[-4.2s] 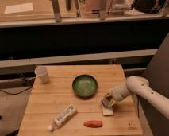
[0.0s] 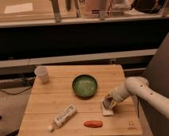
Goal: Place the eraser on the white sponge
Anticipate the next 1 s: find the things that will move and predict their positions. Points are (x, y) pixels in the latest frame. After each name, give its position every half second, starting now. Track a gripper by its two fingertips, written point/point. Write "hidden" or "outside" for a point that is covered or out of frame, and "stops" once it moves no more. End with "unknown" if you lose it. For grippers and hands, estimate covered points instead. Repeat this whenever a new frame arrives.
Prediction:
robot's right gripper: (111, 108)/(103, 93) (110, 110)/(101, 93) (110, 112)/(101, 94)

